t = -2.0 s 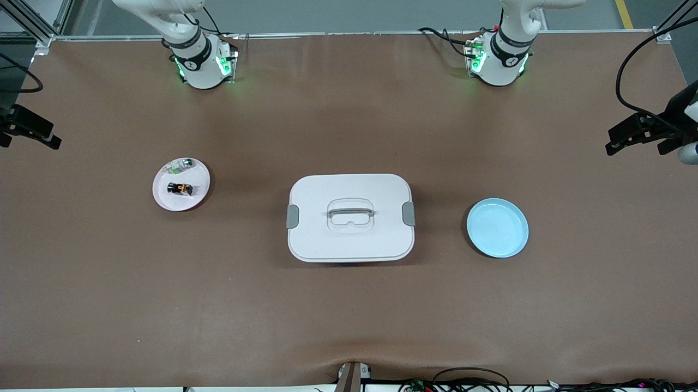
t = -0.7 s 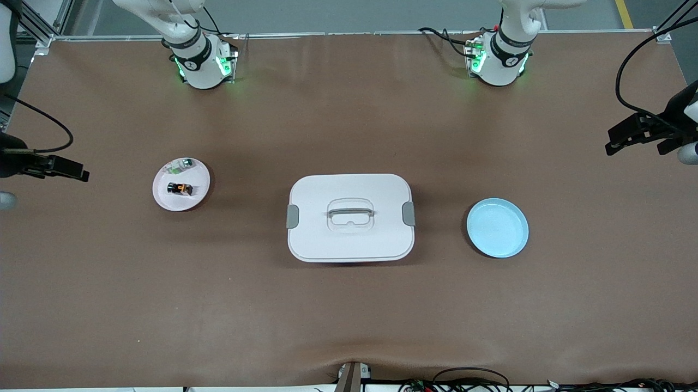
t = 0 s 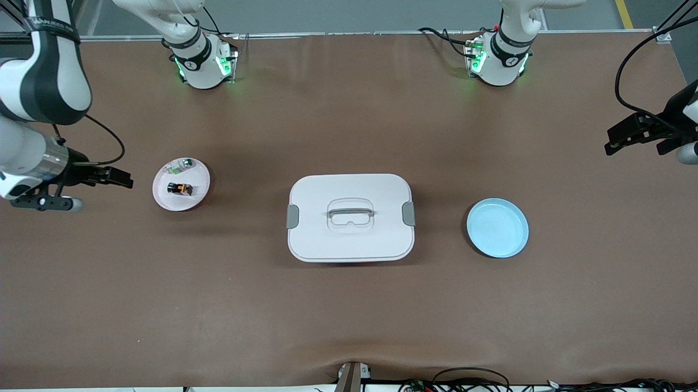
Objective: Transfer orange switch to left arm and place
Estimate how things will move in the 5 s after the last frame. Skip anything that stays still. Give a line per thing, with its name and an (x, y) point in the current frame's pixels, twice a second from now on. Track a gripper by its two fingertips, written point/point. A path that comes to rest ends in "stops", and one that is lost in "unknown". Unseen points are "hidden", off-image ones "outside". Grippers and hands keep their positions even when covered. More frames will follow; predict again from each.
robot's right gripper: (97, 182)/(131, 184) (122, 182)/(153, 184) (144, 182)/(174, 184) (156, 185)/(184, 186) (161, 189)/(189, 189) (164, 190)/(191, 190) stops

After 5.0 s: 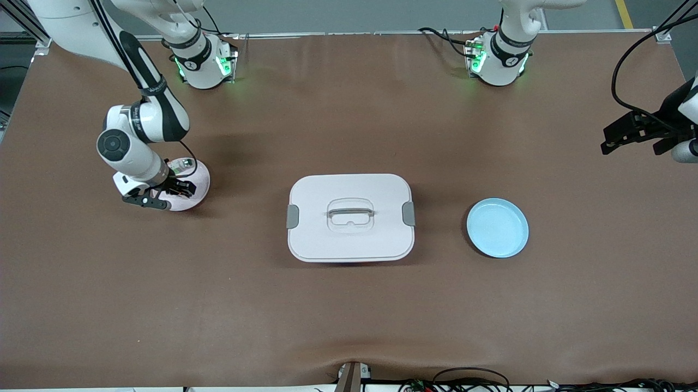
orange and black switch: (183, 188) (199, 186) (215, 188) (251, 186) (284, 188) (316, 194) (345, 197) (361, 195) (368, 192) (371, 190) (374, 188)
robot's left gripper: (604, 151)/(652, 151) (573, 143)/(612, 150) (538, 125)/(562, 142) (491, 139)/(509, 156) (445, 144)/(465, 162) (417, 149)/(439, 166) (390, 158)/(413, 174) (377, 171)/(397, 186) (368, 174)/(388, 188) (358, 175)/(379, 189) (358, 178)/(375, 189)
robot's right gripper: (168, 190)/(188, 193) (182, 184)/(203, 190) (201, 179)/(221, 189) (236, 174)/(254, 188) (278, 169)/(293, 189) (313, 173)/(324, 197) (349, 175)/(356, 202) (364, 175)/(368, 203) (371, 170)/(372, 200) (377, 166)/(377, 196) (378, 167)/(378, 197)

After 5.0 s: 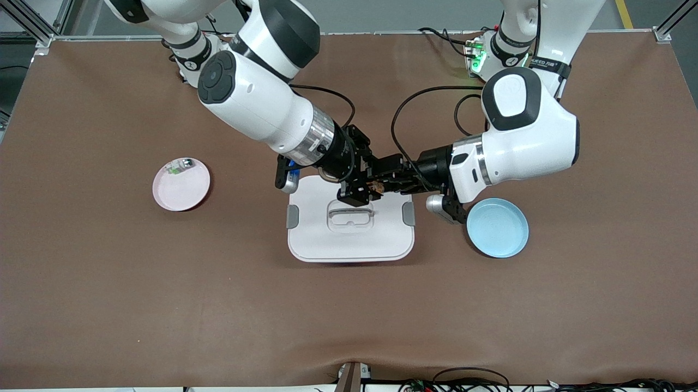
orange and black switch: (374, 188) (374, 190) (378, 192) (403, 182) (465, 154) (529, 130) (573, 139) (582, 155) (557, 184) (534, 197) (512, 209)
robot's left gripper: (358, 178)/(374, 188) (358, 180)/(368, 187) (361, 183)/(371, 189) (390, 172)/(399, 180) (447, 141)/(456, 151) (515, 116)/(531, 124) (557, 134)/(576, 134) (565, 150)/(583, 146) (544, 186)/(557, 177) (522, 212)/(530, 200) (512, 220)/(514, 206)
robot's right gripper: (378, 167)/(378, 197) (379, 168)/(378, 198) (378, 166)/(376, 206) (348, 172)/(350, 212) (293, 174)/(308, 209) (225, 179)/(253, 203) (164, 172)/(203, 182) (99, 172)/(141, 173) (88, 163)/(132, 163) (58, 157)/(101, 161) (50, 158)/(92, 169)

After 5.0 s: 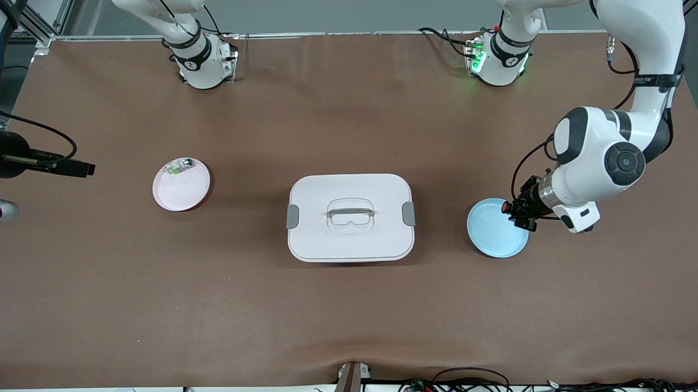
orange and black switch: (513, 209) (507, 213) (505, 217) (501, 219) (498, 221) stops
robot's left gripper: (512, 219)/(515, 205) (507, 221)/(507, 207) (508, 225)/(506, 212) (503, 227)/(501, 214) (498, 230)/(497, 217) (495, 228)/(494, 215) (495, 232)/(494, 214) (502, 247)/(498, 219) (502, 252)/(496, 224) (504, 250)/(502, 221) (505, 229)/(521, 208)
robot's right gripper: (50, 158)/(93, 169) (44, 156)/(87, 168) (35, 147)/(79, 159) (30, 131)/(72, 144) (22, 115)/(65, 128) (18, 112)/(62, 121) (12, 108)/(58, 113) (11, 113)/(58, 116) (11, 116)/(58, 119) (19, 121)/(65, 124) (23, 122)/(68, 125)

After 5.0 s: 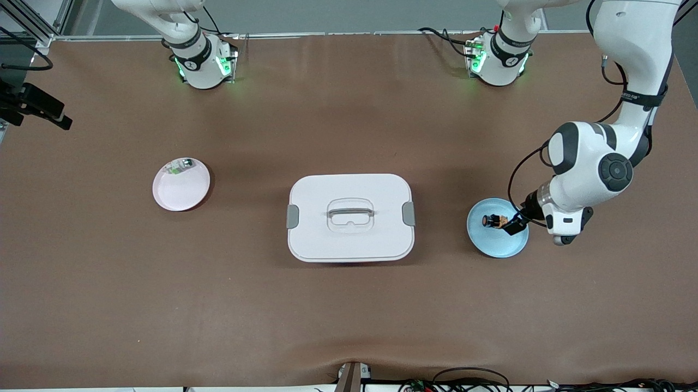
robot's left gripper: (505, 229)/(522, 208) (508, 226)/(533, 213) (532, 222)/(562, 215) (563, 221)/(598, 216) (583, 209)/(621, 204) (589, 199)/(629, 195) (583, 194)/(623, 189) (595, 180)/(637, 175) (605, 174)/(649, 170) (596, 169)/(640, 165) (594, 166)/(638, 162)

